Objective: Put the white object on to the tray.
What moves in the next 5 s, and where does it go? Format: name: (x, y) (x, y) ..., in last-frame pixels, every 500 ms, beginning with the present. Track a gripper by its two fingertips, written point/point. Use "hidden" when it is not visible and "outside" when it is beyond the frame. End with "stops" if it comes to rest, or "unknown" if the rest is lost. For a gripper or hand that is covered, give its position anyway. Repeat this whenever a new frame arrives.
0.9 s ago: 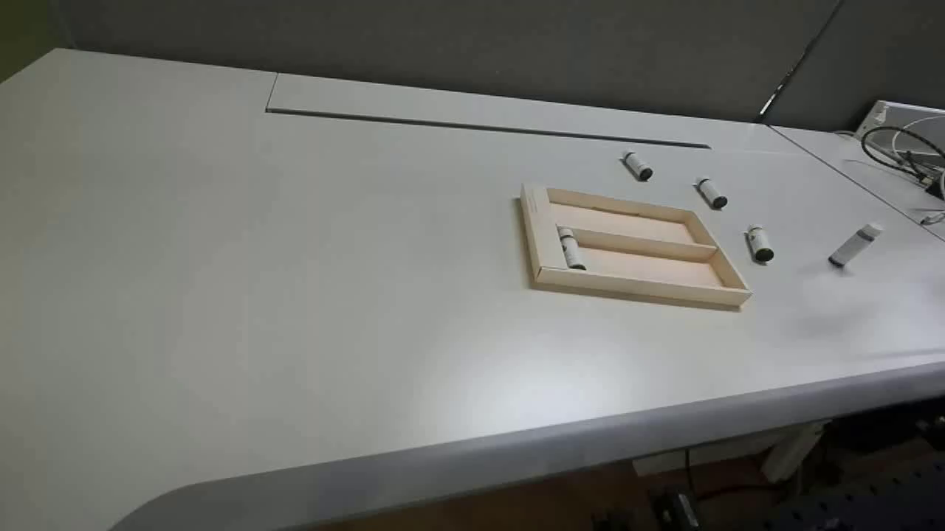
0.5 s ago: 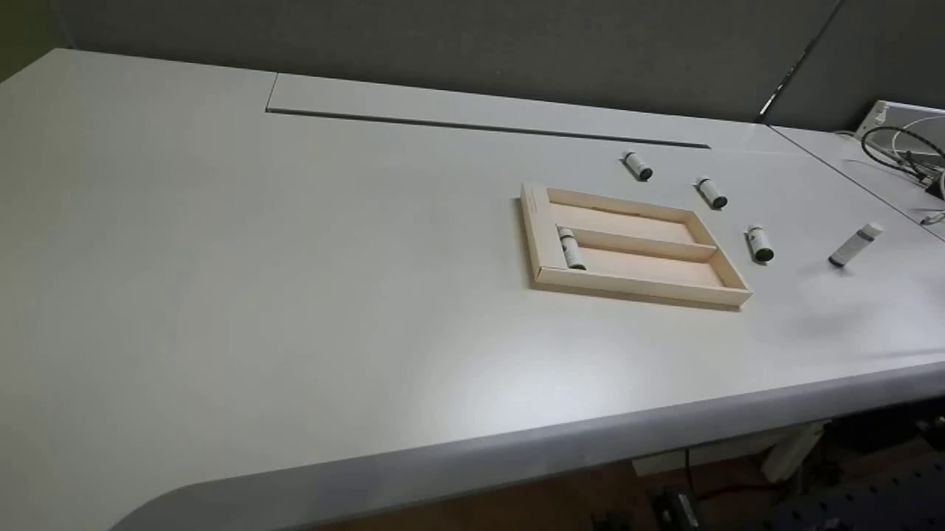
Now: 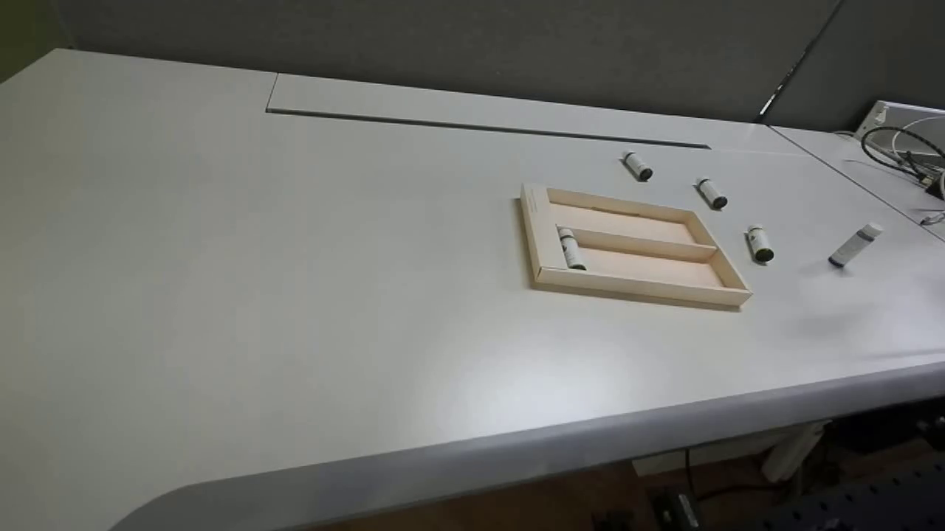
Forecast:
white tube with dark end: (759, 243) (759, 243) (759, 243) (759, 243) (759, 243) (759, 243) (758, 243) (758, 242) (746, 221) (732, 195) (706, 180)
gripper: outside outside (906, 75)/(864, 68) (932, 98)/(869, 89) (910, 138)/(840, 128) (848, 226)/(786, 216) (800, 244)/(744, 234) (771, 237)/(744, 233) (776, 237)/(760, 234) (776, 173)/(761, 169) (707, 171)/(691, 167)

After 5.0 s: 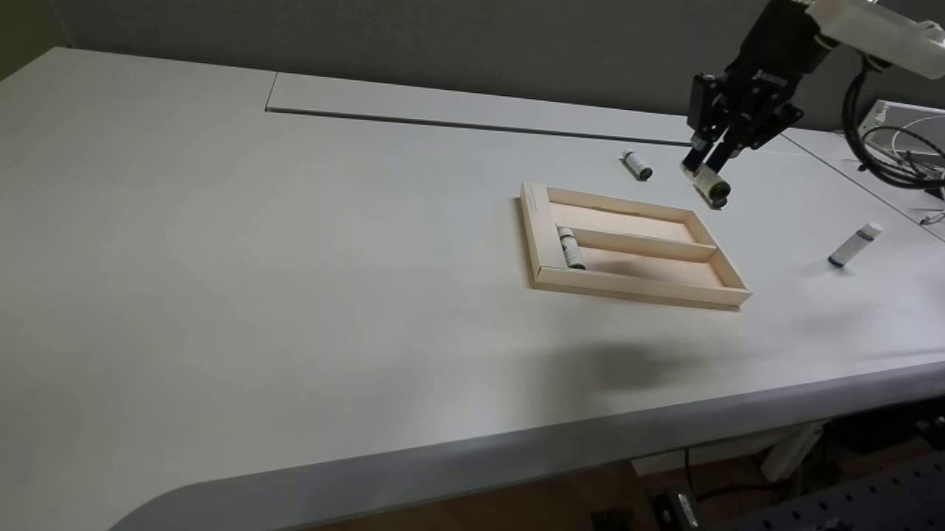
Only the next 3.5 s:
white tube with dark end: (706, 180) (642, 190) (635, 190) (616, 182) (588, 200) (565, 205) (554, 204) (553, 207)
gripper: (707, 171)/(691, 167) (637, 180)/(620, 177) (636, 182)/(620, 179) (618, 171)/(602, 168) (590, 195)/(576, 193) (563, 195)/(549, 192) (556, 195)/(542, 193) (561, 195)/(534, 190)

